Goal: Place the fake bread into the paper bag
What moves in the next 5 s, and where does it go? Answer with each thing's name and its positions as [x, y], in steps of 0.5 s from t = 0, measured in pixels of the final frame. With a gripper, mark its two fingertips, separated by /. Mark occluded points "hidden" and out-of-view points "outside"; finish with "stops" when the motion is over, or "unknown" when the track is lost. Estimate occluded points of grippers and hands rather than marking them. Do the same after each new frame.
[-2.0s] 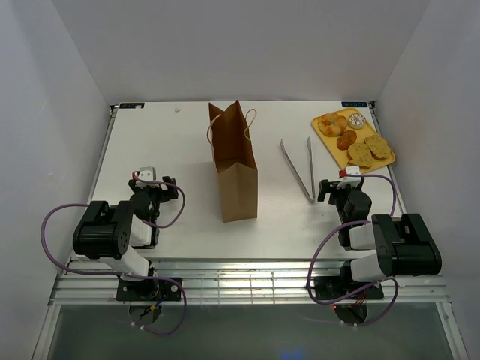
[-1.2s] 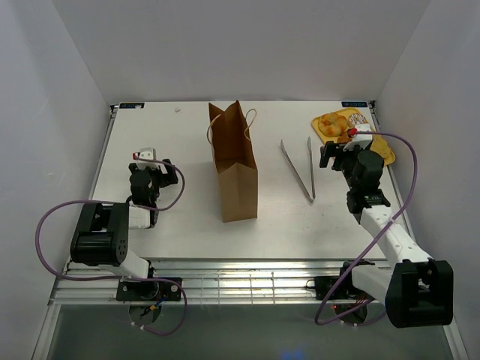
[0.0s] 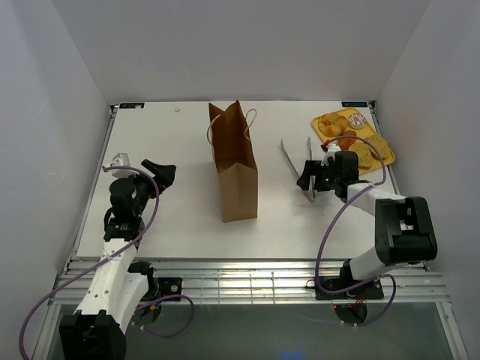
metal tongs: [302, 169] [299, 168] [300, 166] [301, 167] [305, 161] [336, 143] [362, 157] [373, 155] [366, 140] [360, 137] [360, 141]
robot's left gripper: [157, 176]/[173, 166] [165, 176]/[180, 166] [170, 178]/[183, 168] [174, 179]/[185, 170] [175, 177]/[186, 169] [171, 165]/[184, 159] [176, 170]/[188, 165] [180, 173]/[191, 168] stops
robot's right gripper: [298, 182]/[316, 182] [290, 177]/[310, 174] [291, 171]/[309, 168] [291, 169]/[304, 167] [295, 169]/[307, 169] [330, 143]/[342, 149] [359, 159]/[372, 167] [365, 154]/[376, 162] [357, 138]/[367, 144] [353, 138]/[363, 143] [349, 144]/[359, 149]

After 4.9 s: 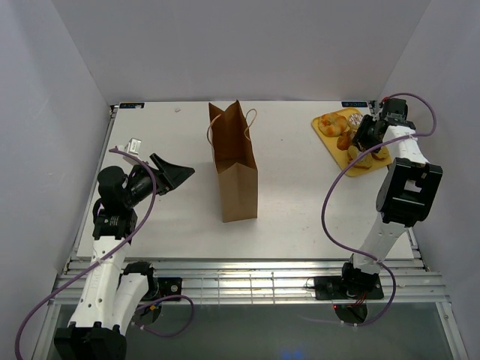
metal tongs: [360, 141] [359, 141] [358, 132] [328, 119] [293, 133] [276, 139] [272, 141] [271, 140] [297, 117] [333, 134] [367, 164]
brown croissant: [346, 140] [346, 140] [343, 123] [304, 93] [251, 102] [234, 111] [234, 116] [230, 154] [230, 163] stops
robot's left gripper: [182, 173]/[193, 168] [182, 173]/[193, 168] [182, 174]/[192, 170] [178, 163]/[189, 160] [181, 136]/[191, 134] [203, 134]/[211, 133] [206, 130]/[213, 128] [209, 129]/[211, 128] [210, 130]/[210, 130] [207, 132]/[207, 132] [206, 136]/[206, 136]
robot's right gripper: [351, 144]/[360, 149] [350, 147]/[355, 149] [358, 138]/[363, 140] [322, 120]/[326, 121] [288, 138]/[291, 137] [269, 144]/[273, 143] [266, 146]/[272, 145] [263, 146]/[272, 144] [279, 129]/[289, 129] [341, 104]/[352, 107] [359, 165]/[369, 170]

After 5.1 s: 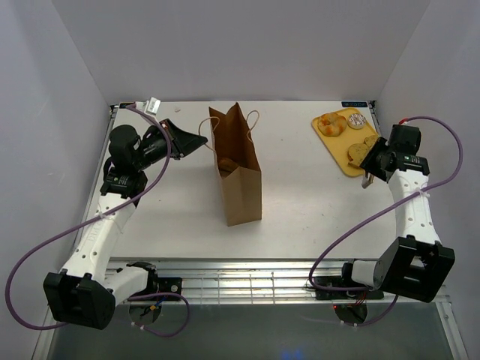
metal tongs: [371, 166] [373, 171] [373, 172] [372, 174] [374, 171] [375, 161] [370, 137] [344, 130] [331, 148] [308, 160] [296, 165]
yellow bread slice: [360, 156] [360, 156] [359, 155] [356, 152] [355, 149] [355, 134] [340, 95] [295, 75] [273, 96] [245, 124] [242, 136]
robot's right gripper: [363, 166]/[372, 172] [366, 174]/[374, 180] [369, 172]/[377, 179] [368, 174]/[371, 178] [368, 172]/[370, 174] [371, 162]/[373, 163] [363, 138]/[365, 139] [338, 130]/[340, 131] [325, 149]/[326, 150] [298, 164]/[300, 164] [288, 169]/[290, 169]

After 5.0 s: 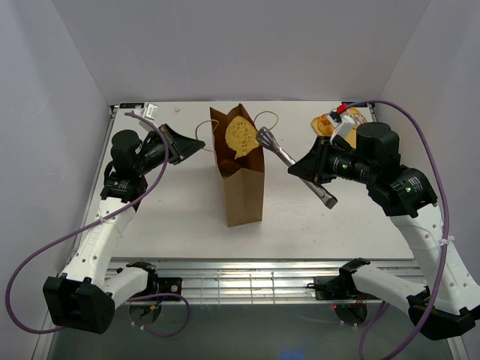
metal tongs: [295, 166] [297, 164] [296, 150] [313, 86] [356, 119] [356, 128] [364, 131] [364, 131] [362, 130] [360, 130] [358, 132]
yellow bread slice: [242, 137] [242, 140] [239, 168] stops
robot's left gripper: [204, 142]/[204, 142] [204, 142]/[204, 142] [204, 142]/[204, 142] [205, 141]/[205, 141] [207, 142]/[207, 142] [209, 144]/[209, 144] [212, 146]/[212, 146] stops
robot's right gripper: [289, 168]/[291, 168] [289, 166]/[294, 166] [285, 160]/[291, 160] [306, 88]/[313, 89] [349, 120]/[356, 125] [351, 129]/[359, 136] [362, 133]/[370, 143] [361, 130]/[369, 140] [358, 133]/[365, 142] [355, 131]/[361, 140] [354, 133]/[358, 138]

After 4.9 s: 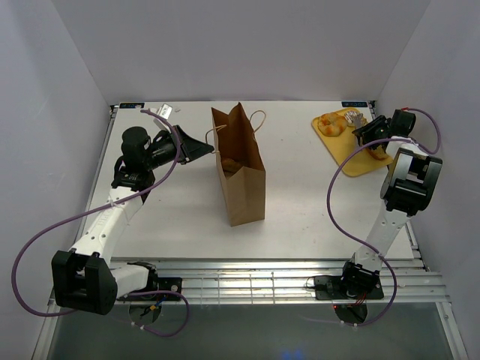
metal tongs: [358, 131] [358, 139] [364, 140] [348, 148] [315, 148] [273, 175] [273, 172] [276, 170] [277, 167] [282, 157] [318, 117]
white iced donut: [353, 117] [354, 124] [362, 119] [339, 113] [282, 104] [227, 145] [228, 140] [235, 140] hidden hidden hidden
robot's right gripper: [354, 133]/[358, 138] [354, 139]/[357, 144] [360, 141]/[362, 145] [343, 148]/[346, 151] [307, 151]/[310, 151] [267, 179]/[270, 178] [265, 176]/[269, 175] [269, 173]/[275, 173] [270, 172]/[279, 171] [275, 163]/[283, 162] [305, 110]/[319, 110]

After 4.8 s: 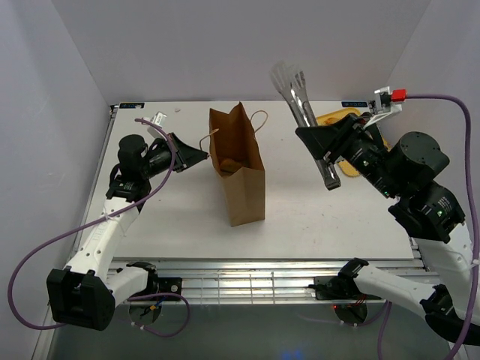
metal tongs: [307, 123] [340, 105] [347, 134] [353, 158] [353, 160] [353, 160] [346, 155] [343, 151] [343, 152] [347, 151] [347, 154]
round golden bun: [334, 129] [334, 129] [334, 129] [334, 129] [334, 129] [334, 129] [334, 129] [334, 127] [334, 125] [339, 124] [340, 121]
robot's right gripper: [296, 127]/[307, 127] [331, 106]/[343, 110] [349, 149]/[354, 157] [349, 156]/[350, 164] [350, 157]/[350, 166] [349, 155]/[349, 166] [340, 150]/[341, 161] [340, 148]/[340, 158] [340, 150]/[340, 155] [345, 147]/[345, 151] [344, 153]/[344, 156]

